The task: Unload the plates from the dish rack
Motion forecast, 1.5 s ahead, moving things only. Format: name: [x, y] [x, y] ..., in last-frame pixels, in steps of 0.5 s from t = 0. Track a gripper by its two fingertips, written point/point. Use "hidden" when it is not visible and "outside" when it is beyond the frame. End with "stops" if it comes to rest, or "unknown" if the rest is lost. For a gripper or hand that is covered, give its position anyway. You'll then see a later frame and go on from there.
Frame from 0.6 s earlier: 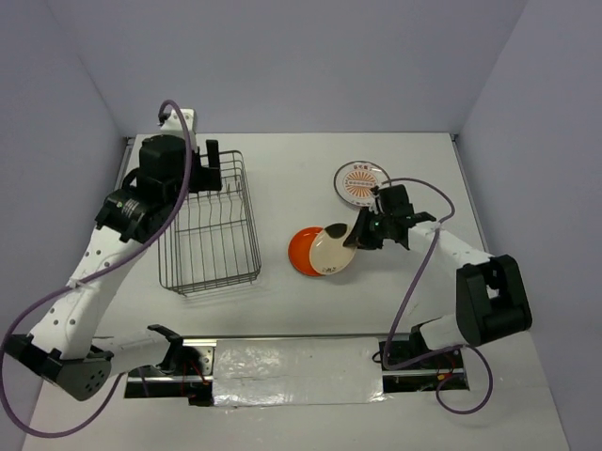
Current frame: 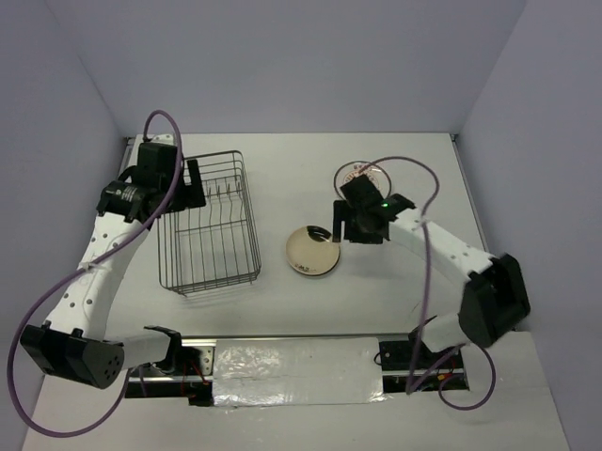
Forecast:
robot's left gripper: [163, 203]/[199, 197] [135, 201]/[172, 190] [129, 234]/[168, 224] [130, 233]/[168, 223]
robot's right gripper: [336, 239]/[362, 240] [392, 194]/[432, 197] [433, 227]/[475, 234] [433, 228]/[475, 235]

